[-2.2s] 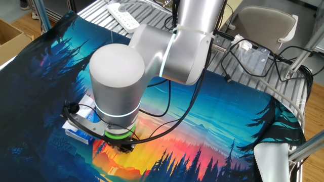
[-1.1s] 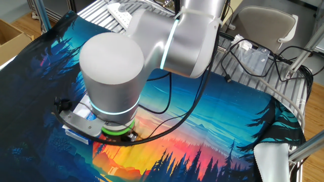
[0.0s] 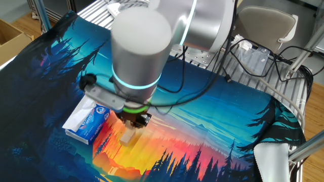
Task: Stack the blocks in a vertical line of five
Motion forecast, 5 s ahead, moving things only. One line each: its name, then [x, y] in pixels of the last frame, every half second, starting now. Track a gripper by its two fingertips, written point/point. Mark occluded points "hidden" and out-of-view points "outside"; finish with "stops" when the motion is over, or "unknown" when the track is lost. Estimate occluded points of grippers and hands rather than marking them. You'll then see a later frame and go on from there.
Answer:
small wooden block: [130, 125] [130, 123] [131, 121] [132, 119] [132, 119] [132, 120] [132, 121] [132, 121] [132, 121] [132, 121] hidden
gripper: [132, 126]/[126, 122] [133, 123]/[127, 119] [134, 121]/[127, 117] [135, 120]/[128, 117] [136, 120]/[129, 117] [136, 121]/[129, 117] [135, 121]/[129, 118] [135, 121]/[129, 118] [135, 121]/[129, 118] [137, 122]/[128, 117] [139, 127]/[124, 118]

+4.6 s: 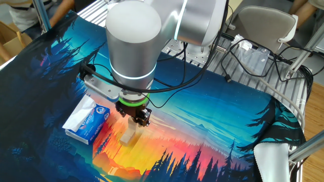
gripper: [138, 123]/[127, 117] [137, 128]/[123, 120] [134, 133]/[120, 124] [133, 138]/[119, 129] [133, 139]/[119, 130] [132, 140]/[119, 133] [130, 140]/[121, 134] stops

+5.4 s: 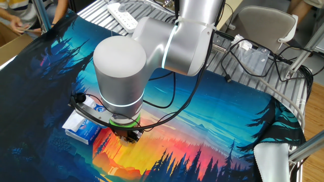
small wooden block: [125, 140] [125, 140] [125, 140] [123, 134] [122, 130] [123, 127] [124, 124] [126, 122] [129, 119] [130, 117] [131, 116]
gripper: [130, 141]/[120, 136] [130, 141]/[120, 136] [129, 141]/[121, 136] [126, 133]/[119, 130] [126, 130]/[119, 127] [126, 127]/[119, 124] [128, 123]/[121, 120] [130, 121]/[123, 118] [133, 118]/[126, 115] [134, 117]/[127, 114] [136, 115]/[129, 113]

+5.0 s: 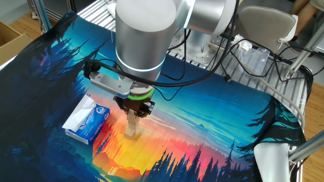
gripper: [136, 115]/[129, 113] [135, 116]/[129, 113] [136, 116]/[129, 113] [136, 115]/[129, 112] [136, 115]/[130, 111] [137, 115]/[130, 111] [137, 114]/[130, 111] [137, 115]/[131, 111] [137, 115]/[131, 112] [140, 119]/[128, 111] [141, 125]/[121, 113]

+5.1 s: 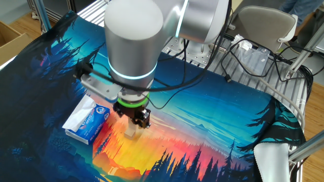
gripper: [141, 127]/[121, 115] [136, 130]/[122, 122] [136, 134]/[122, 126] [135, 136]/[120, 128] [134, 138]/[119, 130] [134, 139]/[119, 131] [133, 140]/[118, 132] [133, 139]/[119, 132] [131, 138]/[121, 133] stops

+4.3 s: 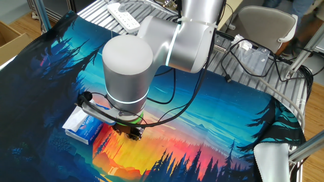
small wooden block: hidden hidden [127, 135] [125, 138] hidden hidden hidden [126, 122] [129, 117] [132, 112] [132, 111]
gripper: [131, 138]/[122, 133] [130, 137]/[123, 134] [129, 138]/[122, 135] [127, 139]/[120, 136] [125, 139]/[118, 136] [125, 137]/[117, 133] [125, 129]/[118, 126] [128, 121]/[121, 118] [132, 117]/[124, 113] [135, 114]/[127, 111] [136, 113]/[128, 110]

